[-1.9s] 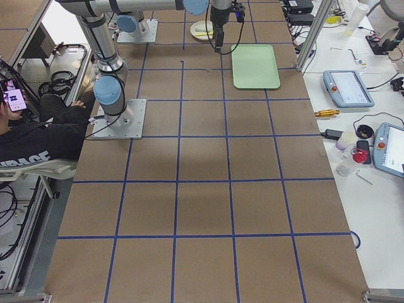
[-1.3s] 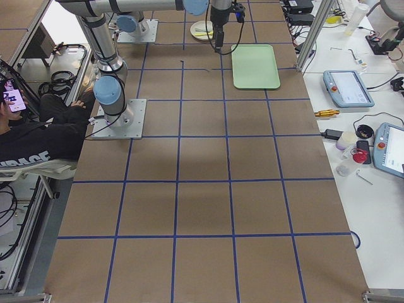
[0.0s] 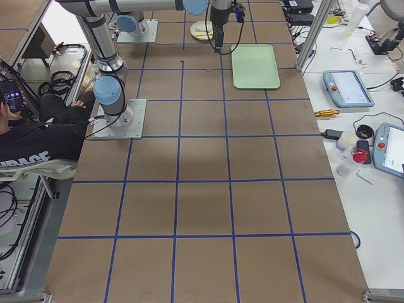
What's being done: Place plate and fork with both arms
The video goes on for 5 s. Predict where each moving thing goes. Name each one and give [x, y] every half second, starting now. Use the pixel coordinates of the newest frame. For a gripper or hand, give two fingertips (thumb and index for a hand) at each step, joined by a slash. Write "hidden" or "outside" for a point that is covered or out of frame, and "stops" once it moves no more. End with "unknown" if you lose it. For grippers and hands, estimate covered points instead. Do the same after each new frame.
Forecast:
round cream plate: [203, 30] [203, 30] [203, 30] [203, 30] [203, 30] [204, 30] [204, 30] [205, 30] [221, 35] [239, 40] [249, 47]
yellow plastic fork: [204, 33] [204, 33] [204, 33] [204, 33] [204, 33] [204, 33] [205, 33] [206, 33] [221, 38] [240, 44] [249, 51]
pale green spoon: [204, 29] [204, 29] [204, 29] [204, 29] [204, 29] [204, 29] [205, 29] [205, 28] [220, 34] [237, 40] [247, 47]
right gripper: outside outside outside outside outside outside outside [207, 23]/[207, 21] [222, 27]/[222, 26] [239, 33]/[239, 31] [248, 37]/[248, 35]
hand on the left: [2, 102]/[7, 104] [16, 97]/[20, 98] [26, 93]/[29, 93] outside outside outside outside outside outside outside outside
hand on the right: [22, 94]/[27, 104] [34, 93]/[37, 94] [43, 92]/[45, 88] outside outside outside outside outside outside outside outside

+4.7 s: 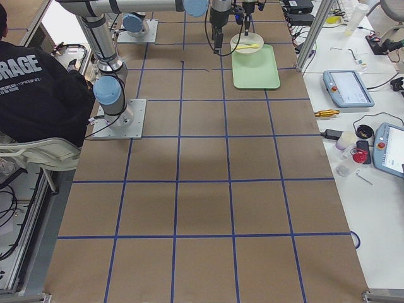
round cream plate: [247, 43] [251, 50] [255, 57] [257, 61] stops
yellow plastic fork: [247, 47] [251, 54] [254, 61] [256, 65] stops
pale green spoon: [245, 43] [249, 50] [252, 57] [254, 61] stops
left gripper: [217, 54]/[217, 51] [217, 54]/[217, 51] [217, 54]/[217, 51] [219, 54]/[219, 50] [223, 53]/[223, 50] [227, 53]/[227, 50] [238, 55]/[238, 52] [254, 59]/[254, 56] [255, 65]/[255, 62] [253, 68]/[254, 65] [251, 69]/[252, 66]
right gripper: [246, 35]/[246, 33] [250, 38]/[250, 35] [254, 40]/[254, 37] [256, 42]/[256, 39] outside outside outside outside outside outside outside

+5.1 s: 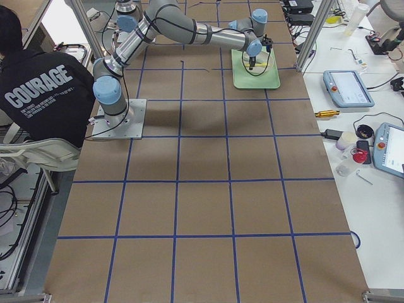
yellow plastic fork: [256, 65] [256, 65] [257, 63] [257, 60] [256, 67] [254, 74] [254, 78] stops
left gripper: [251, 69]/[251, 66] [251, 68]/[251, 66] [251, 65]/[252, 64] [252, 62]/[252, 61] [251, 69]/[251, 67] [249, 77]/[250, 74] [246, 76]/[246, 74] [240, 70]/[240, 67] [234, 63]/[234, 60] [226, 55]/[226, 51] [223, 51]/[223, 48]

